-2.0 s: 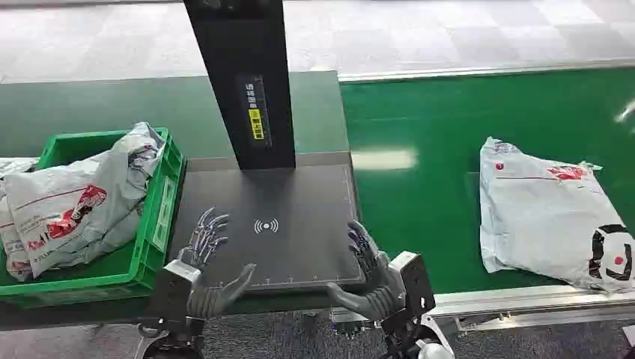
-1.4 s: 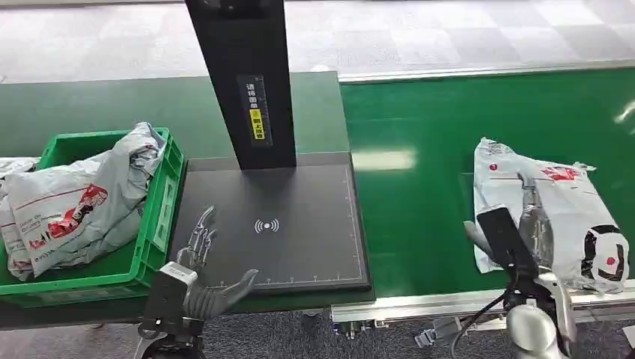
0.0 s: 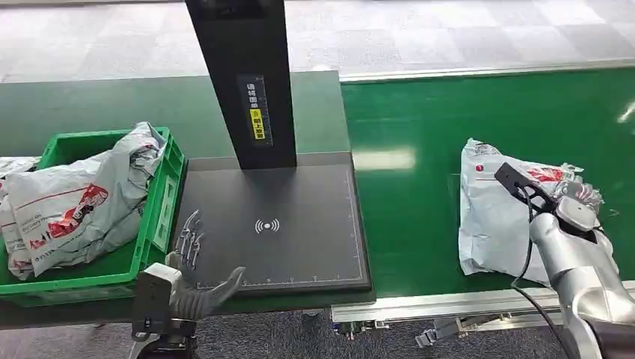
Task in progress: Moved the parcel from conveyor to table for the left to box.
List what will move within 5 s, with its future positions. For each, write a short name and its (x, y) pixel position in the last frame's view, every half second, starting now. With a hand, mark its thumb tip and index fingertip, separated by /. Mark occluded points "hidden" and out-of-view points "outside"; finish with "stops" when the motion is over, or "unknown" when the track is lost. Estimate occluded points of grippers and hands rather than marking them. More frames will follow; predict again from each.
white plastic parcel with red and black print: (534, 218) (527, 218) (516, 218) (508, 215) (506, 211) (506, 154) (429, 126) (315, 161) (282, 196) (291, 197) (281, 213)
left robot hand: (243, 268)/(198, 210) (249, 264)/(207, 205) (254, 266)/(212, 205) (253, 266)/(211, 205) (251, 266)/(209, 206) (246, 264)/(200, 205) (246, 263)/(201, 203) (249, 261)/(205, 201) (246, 260)/(203, 201) (244, 260)/(197, 202) (247, 259)/(202, 200)
right robot hand: (536, 201)/(570, 176) (529, 240)/(566, 219) (518, 257)/(551, 234) (512, 254)/(534, 232) (506, 249)/(526, 227) (499, 194)/(520, 188) (436, 177)/(457, 166) (349, 212)/(367, 188) (319, 230)/(335, 207) (328, 220)/(337, 202) (327, 239)/(327, 199)

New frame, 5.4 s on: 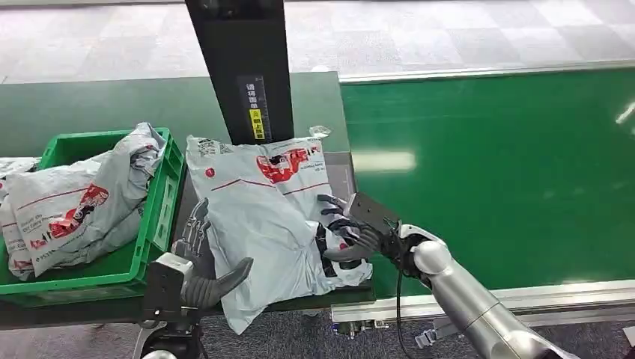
white plastic parcel with red and black print: (273, 226) (274, 231) (274, 232) (274, 232) (274, 232) (274, 232) (270, 229) (243, 210) (182, 167) (121, 124) (59, 112)
left robot hand: (250, 259)/(206, 198) (230, 250)/(179, 196) (261, 262)/(222, 189) (286, 267)/(269, 191) (285, 257)/(293, 196) (284, 267)/(299, 215) (282, 261)/(289, 226) (252, 239)/(243, 215) (179, 193)/(144, 173) (106, 147)/(46, 131) outside
right robot hand: (325, 255)/(319, 197) (331, 243)/(332, 176) (368, 239)/(381, 150) (387, 238)/(406, 139) (389, 239)/(406, 138) (387, 235)/(404, 136) (385, 233)/(400, 135) (385, 232)/(400, 136) (387, 231)/(405, 139) (390, 230)/(410, 142) (394, 244)/(415, 150)

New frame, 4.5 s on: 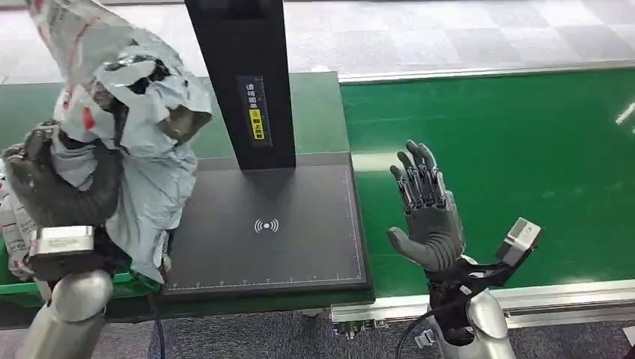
white plastic parcel with red and black print: (121, 124) (59, 112) (25, 108) (36, 122) (51, 140) (66, 158) (75, 170) (74, 172) stops
left robot hand: (106, 147)/(46, 131) outside outside (31, 136)/(10, 110) (54, 154)/(30, 124) (77, 173)/(50, 137) (86, 186)/(52, 153) (74, 192)/(28, 171) (62, 198)/(5, 190) (183, 250)/(142, 205) (278, 291)/(255, 218)
right robot hand: (390, 230)/(410, 142) (394, 244)/(415, 150) (398, 252)/(420, 156) (403, 254)/(425, 159) (409, 262)/(431, 166) (416, 269)/(438, 173) (420, 272)/(445, 178) (421, 268)/(455, 179) (422, 264)/(464, 180) (385, 261)/(426, 181) (357, 261)/(394, 187)

